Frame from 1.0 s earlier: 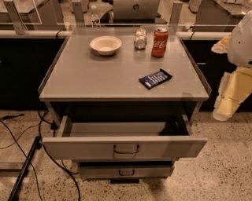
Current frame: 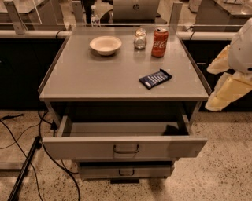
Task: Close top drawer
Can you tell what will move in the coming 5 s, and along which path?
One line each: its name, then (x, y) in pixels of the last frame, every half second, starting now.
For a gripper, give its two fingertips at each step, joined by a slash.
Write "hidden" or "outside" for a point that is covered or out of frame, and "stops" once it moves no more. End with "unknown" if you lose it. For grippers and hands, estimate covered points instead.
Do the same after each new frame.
grey drawer with metal handle: (125, 136) (125, 136) (125, 136) (125, 136) (125, 136) (125, 136) (125, 136) (125, 136) (125, 136) (125, 134) (125, 129)
white gripper with yellow fingers: (208, 70)/(208, 108) (204, 98)/(203, 108) (200, 123)/(200, 127) (196, 143)/(196, 147) (191, 151)/(191, 156) (185, 159)/(186, 165) (183, 161)/(183, 168) (181, 160)/(180, 167) (173, 158)/(173, 163) (165, 148)/(165, 152) (161, 139)/(161, 144)

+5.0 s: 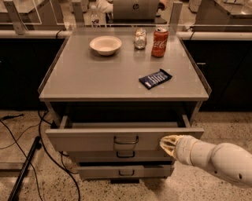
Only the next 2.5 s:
grey drawer with metal handle: (125, 129) (125, 124) (125, 120) (125, 119) stops
white gripper with yellow fingers: (161, 139)/(161, 144) (158, 134)/(157, 138) (156, 129)/(155, 133) (157, 129)/(157, 133) (159, 128)/(159, 132) (161, 128)/(160, 132)

